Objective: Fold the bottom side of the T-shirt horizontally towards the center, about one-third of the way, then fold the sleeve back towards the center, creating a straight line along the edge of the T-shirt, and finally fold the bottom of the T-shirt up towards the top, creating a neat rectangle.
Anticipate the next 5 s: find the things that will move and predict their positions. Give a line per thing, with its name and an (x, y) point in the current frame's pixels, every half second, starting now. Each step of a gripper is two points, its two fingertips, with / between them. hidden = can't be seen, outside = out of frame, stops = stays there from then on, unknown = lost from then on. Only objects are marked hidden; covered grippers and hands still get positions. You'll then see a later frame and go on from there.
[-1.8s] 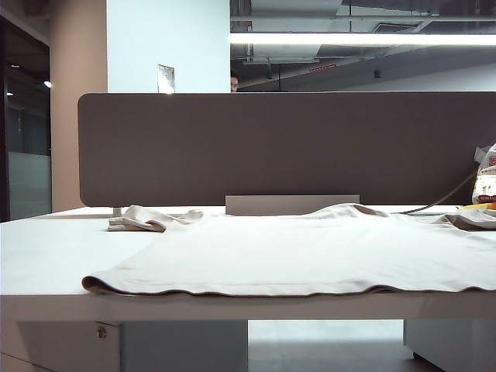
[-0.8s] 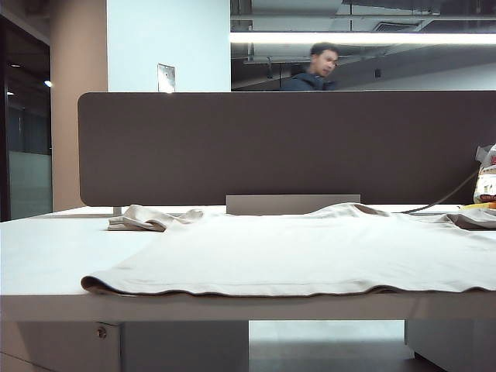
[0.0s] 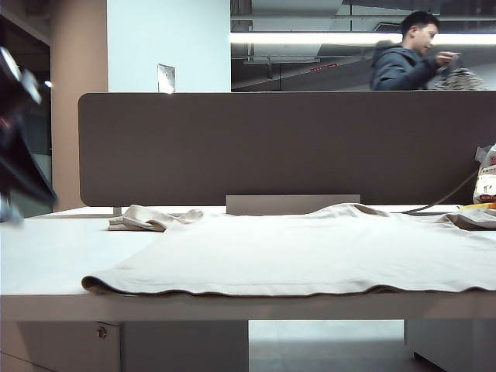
light beige T-shirt: (310, 253) (310, 253) (310, 253) (310, 253) (310, 253) (308, 252) (308, 247) (314, 236) (318, 226) (314, 222) (313, 225)
robot's left gripper: (18, 209)/(49, 194) (80, 268)/(108, 247) (67, 283)/(111, 248) (82, 293)/(127, 255) (93, 288)/(123, 264) (102, 282)/(106, 280) (124, 244)/(126, 242) (139, 198)/(141, 196) (146, 183)/(148, 182) (147, 183)/(149, 182) (157, 191)/(159, 190)
robot's right gripper: outside outside outside outside outside outside outside outside outside (486, 181)/(489, 184) (470, 187)/(472, 190)

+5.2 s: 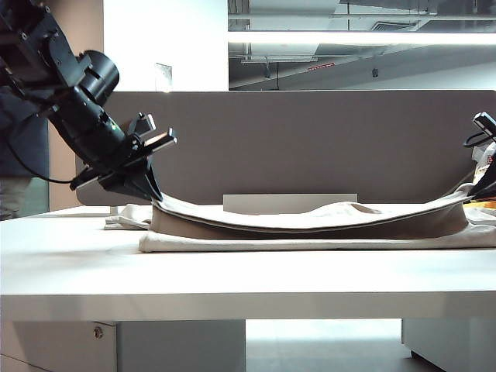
light beige T-shirt: (314, 227) (316, 226) (316, 230) (316, 230) (316, 230) (316, 230) (316, 230) (312, 233) (312, 238) (295, 249) (282, 255)
robot's left gripper: (159, 199)/(161, 198) (166, 196)/(170, 194) (128, 220)/(171, 206) (139, 238)/(185, 220) (149, 243)/(191, 228) (160, 246)/(180, 238) (167, 246)/(168, 246) (157, 253)/(159, 252) (126, 233)/(128, 232) (83, 263)/(87, 261) (59, 289)/(62, 288)
robot's right gripper: (470, 194)/(473, 197) (467, 186)/(474, 192) (457, 181)/outside (471, 210)/outside (478, 222)/outside (487, 235)/outside (481, 245)/(484, 247) outside outside outside outside

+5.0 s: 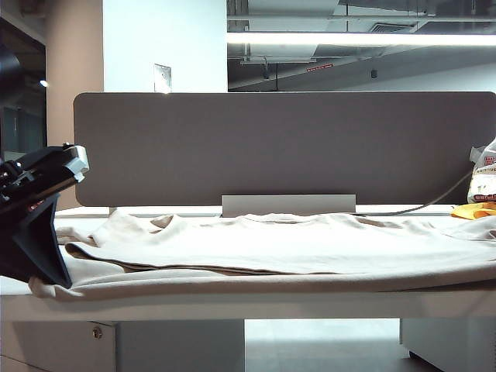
light beige T-shirt: (282, 255) (282, 266) stops
robot's left gripper: (59, 289)/(62, 288) (43, 284)/(105, 260) (52, 216)/(116, 202) (62, 187)/(115, 174) (60, 222)/(111, 212) (56, 225)/(106, 218) (59, 238)/(105, 231) (75, 238)/(92, 235) (87, 237)/(89, 237) (127, 204)/(129, 204) (187, 197)/(189, 197)
robot's right gripper: outside outside outside outside outside outside outside outside outside outside (425, 187)/(427, 188)

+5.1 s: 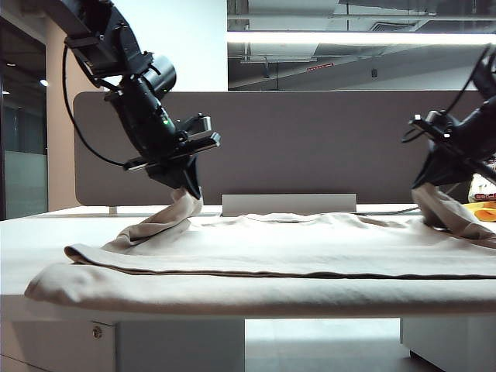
robot's left gripper: (196, 197)/(198, 197) (215, 198)/(217, 197) (212, 200)/(238, 191) (201, 204)/(241, 189) (195, 208)/(236, 195) (185, 201)/(210, 194) (170, 141)/(192, 137) (124, 168)/(146, 164) (39, 235)/(69, 226) (15, 255)/(67, 236) (24, 294)/(78, 273)
robot's right gripper: (412, 187)/(414, 189) (376, 193)/(378, 194) (359, 183)/(387, 208) (365, 190)/(404, 210) (357, 185)/(396, 193) (363, 168)/(381, 170) (410, 174)/(431, 178) (486, 191)/outside outside outside outside

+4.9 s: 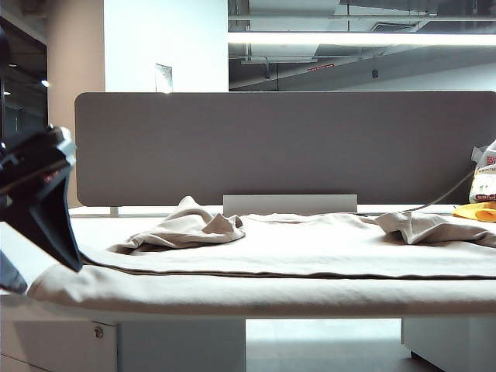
light beige T-shirt: (286, 267) (287, 267) (288, 265) (295, 245) (307, 206) (311, 194) (318, 208) (321, 214) (312, 225) stops
robot's left gripper: (21, 286)/(75, 266) (37, 293)/(84, 275) (68, 295)/(84, 288) (94, 255)/(97, 253) (133, 152)/(136, 151) (142, 147)/(144, 147) (165, 183)/(168, 183) (170, 188)/(179, 187) (160, 176)/(168, 175) (135, 150)/(138, 150) (116, 200)/(120, 199)
robot's right gripper: outside outside outside outside outside (472, 148)/(475, 150) (458, 164)/(461, 166) (440, 158)/(457, 167) (452, 169)/(453, 169) (451, 147)/(454, 148) (477, 201)/(482, 203)

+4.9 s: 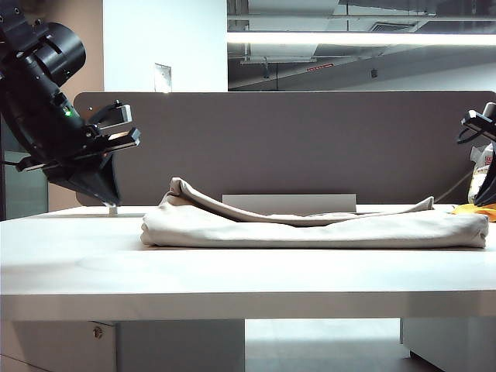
robot's left gripper: (115, 201)/(120, 201) (104, 193)/(108, 192) (68, 166)/(72, 165) (60, 155)/(64, 153) outside outside/(1, 181) outside outside outside stops
robot's right gripper: (475, 202)/(478, 203) (484, 174)/(487, 176) (492, 167)/(494, 169) outside outside stops

